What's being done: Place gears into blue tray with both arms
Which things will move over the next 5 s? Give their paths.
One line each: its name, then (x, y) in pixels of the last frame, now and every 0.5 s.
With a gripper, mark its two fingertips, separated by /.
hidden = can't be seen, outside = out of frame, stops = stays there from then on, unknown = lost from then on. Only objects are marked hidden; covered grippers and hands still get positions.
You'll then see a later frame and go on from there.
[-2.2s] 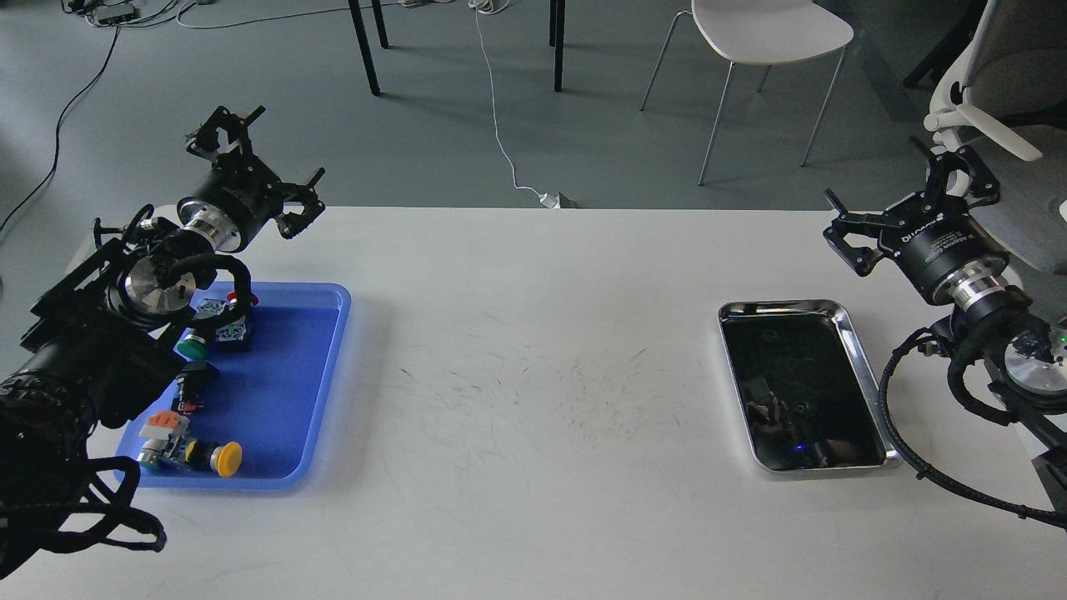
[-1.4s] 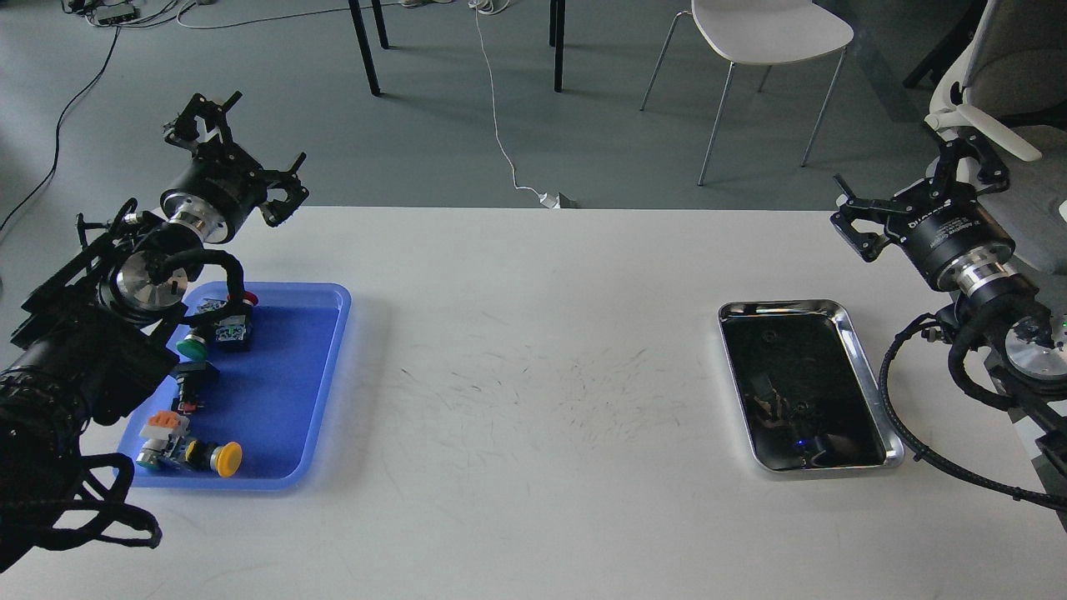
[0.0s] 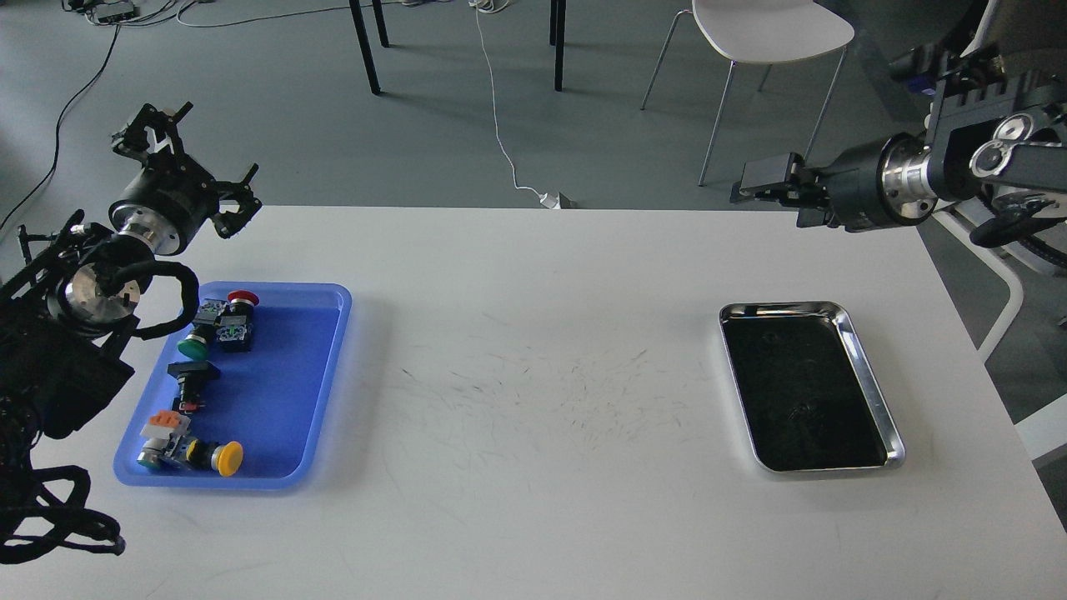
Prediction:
small black gear: (754, 348) (754, 348) (754, 348) (754, 348) (754, 348) (754, 348) (720, 322) (655, 271) (521, 318) (499, 334) (466, 386)
robot's right gripper: (738, 189)/(798, 214) (751, 323)/(816, 314) (767, 326)/(830, 320) (753, 336)/(811, 329) (749, 340)/(796, 333) (760, 343)/(788, 339) (768, 338)/(769, 338) (673, 271)/(674, 271) (522, 312)/(523, 312) (498, 328)/(499, 328) (464, 386)/(466, 387)

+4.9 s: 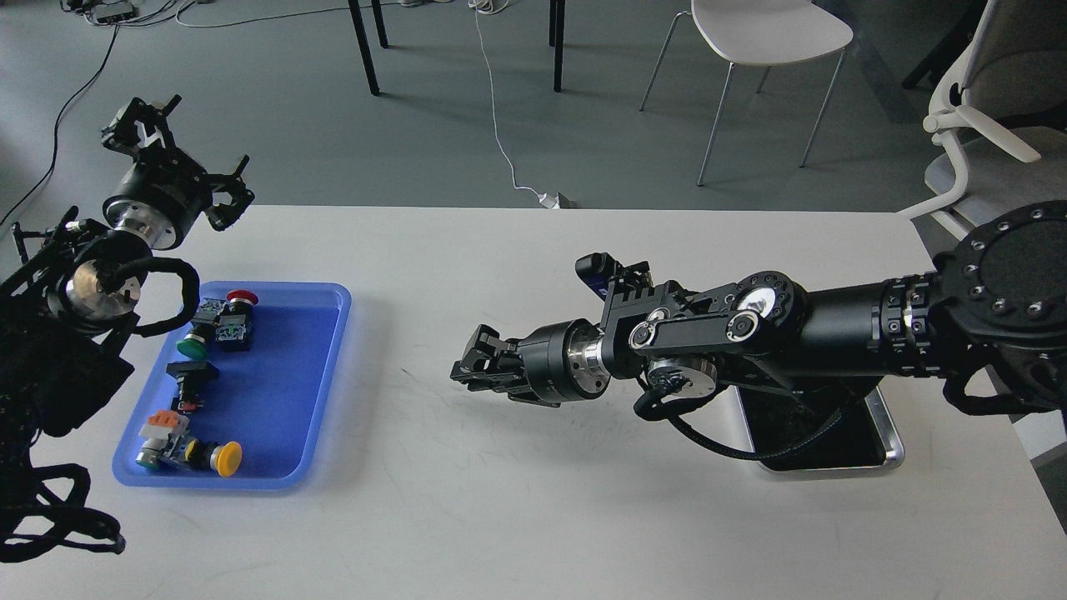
small black gear: (462, 375) (484, 427) (493, 441) stops
robot's left gripper: (174, 105)/(239, 158) (161, 101)/(228, 154) (161, 102)/(228, 154) (162, 101)/(228, 154) (185, 99)/(246, 156) (361, 59)/(377, 132) (468, 254)/(427, 262) (494, 422)/(456, 366) (532, 449)/(498, 400) (528, 461)/(502, 427) (507, 452)/(501, 444)
robot's right gripper: (462, 373)/(463, 374) (483, 426)/(489, 431) (486, 433)/(510, 450) (453, 377)/(502, 411) (542, 182)/(575, 241) (975, 40)/(920, 119) (992, 139)/(925, 200) (970, 159)/(907, 218) (949, 163)/(889, 222) (938, 167)/(879, 226) (924, 166)/(866, 225)

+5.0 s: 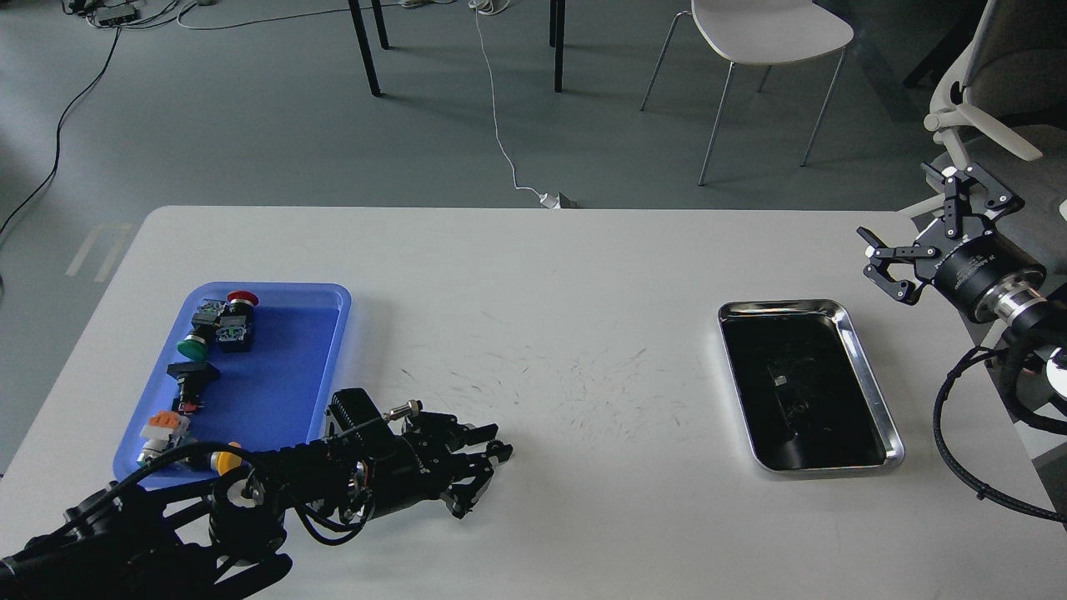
small black gear: (497, 448) (448, 400) (355, 335) (279, 365) (283, 371) stops
robot's left gripper: (506, 451)/(500, 444) (489, 414)/(486, 410) (341, 330)/(337, 326) (286, 364)/(282, 360) (296, 371)/(278, 357) (302, 368)/(268, 343) (309, 226)/(261, 206) (348, 92)/(342, 153) (348, 66)/(363, 135) (340, 62)/(356, 132) (341, 58)/(357, 128)
robot's right gripper: (923, 166)/(865, 225) (919, 164)/(861, 224) (910, 160)/(852, 220) (906, 159)/(848, 219) (907, 160)/(849, 220) (905, 160)/(847, 220) (903, 148)/(844, 209) (902, 142)/(869, 221) (870, 302)/(917, 339) (805, 397)/(860, 417) (777, 406)/(833, 410)

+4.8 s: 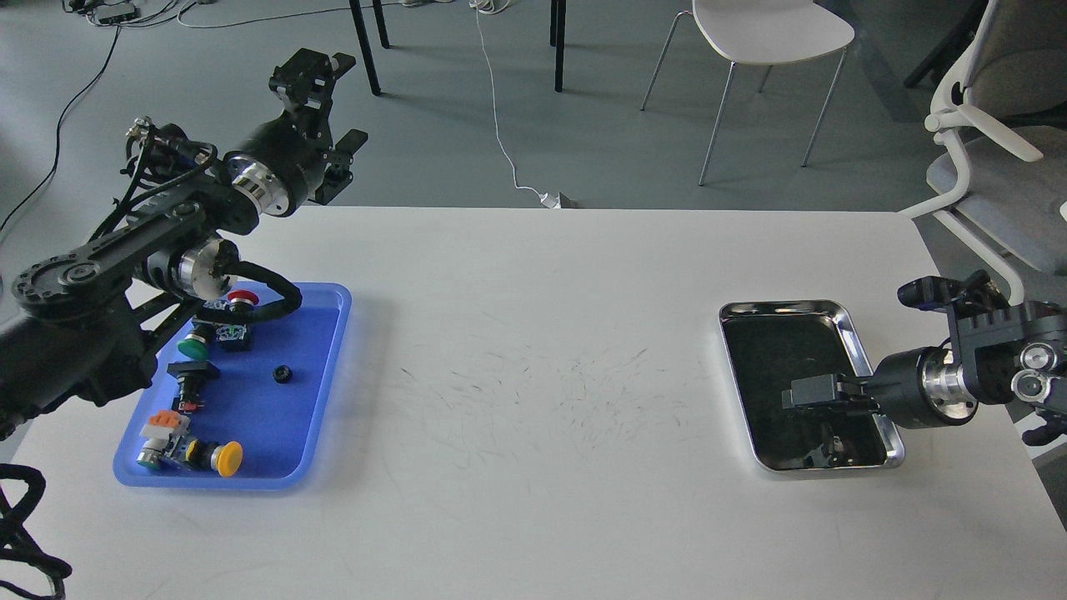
small black gear: (775, 405) (775, 405) (775, 405) (775, 405) (775, 405) (775, 405) (775, 405) (775, 399) (665, 343) (492, 364) (463, 329)
robot's right gripper: (785, 399)/(844, 407) (775, 410)/(826, 411) (795, 414)/(813, 414) (810, 415)/(819, 415) (791, 403)/(852, 401) (787, 396)/(848, 394) (775, 396)/(809, 394) (800, 403)/(801, 403) (692, 337)/(693, 337) (490, 367)/(491, 367) (466, 329)/(467, 330)

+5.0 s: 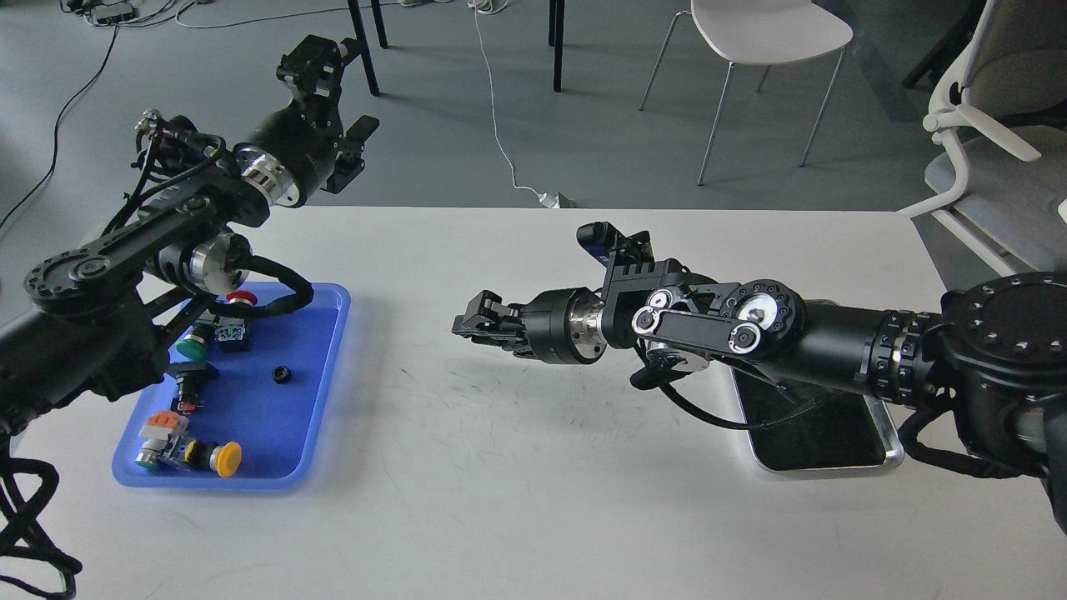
small black gear: (462, 328) (464, 383) (471, 414) stops
robot's left gripper: (351, 45)/(369, 117) (351, 37)/(372, 109) (350, 36)/(370, 108) (351, 39)/(371, 111) (316, 35)/(338, 107) (343, 15)/(366, 90) (401, 166)/(356, 175) (429, 298)/(379, 261) (501, 396)/(466, 338) (474, 427)/(443, 377) (490, 433)/(470, 402)
robot's right gripper: (464, 330)/(465, 331) (462, 399)/(464, 401) (460, 399)/(483, 417) (450, 363)/(494, 401) (497, 164)/(521, 226) (895, 88)/(842, 157) (975, 162)/(903, 218) (968, 166)/(895, 220) (951, 183)/(883, 238) (949, 190)/(883, 244) (933, 199)/(870, 254)

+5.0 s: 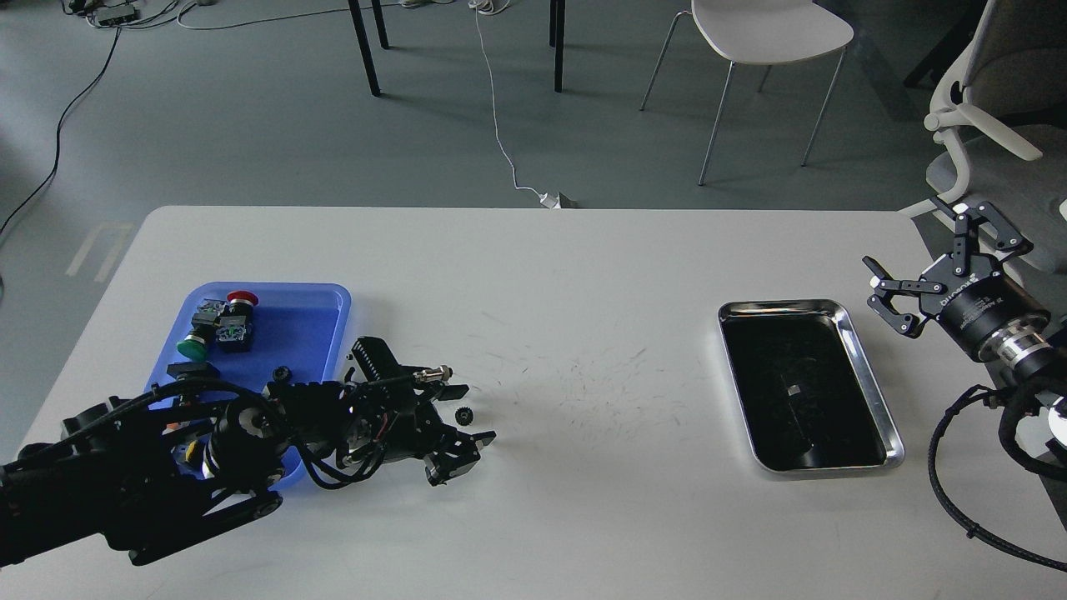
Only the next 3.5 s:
small black gear: (465, 417) (470, 418) (381, 349) (305, 358) (279, 389) (254, 411) stops
robot's left gripper: (490, 433)/(470, 401) (473, 425)/(470, 420) (402, 355)/(398, 349) (267, 364)/(262, 358) (270, 400)/(265, 395) (277, 418)/(248, 393) (268, 363)/(215, 329) (305, 126)/(257, 147)
robot's right gripper: (933, 199)/(870, 254) (929, 199)/(866, 253) (929, 195)/(866, 250) (928, 194)/(865, 249) (934, 193)/(871, 249) (935, 193)/(872, 249) (934, 192)/(870, 248) (921, 154)/(854, 213)

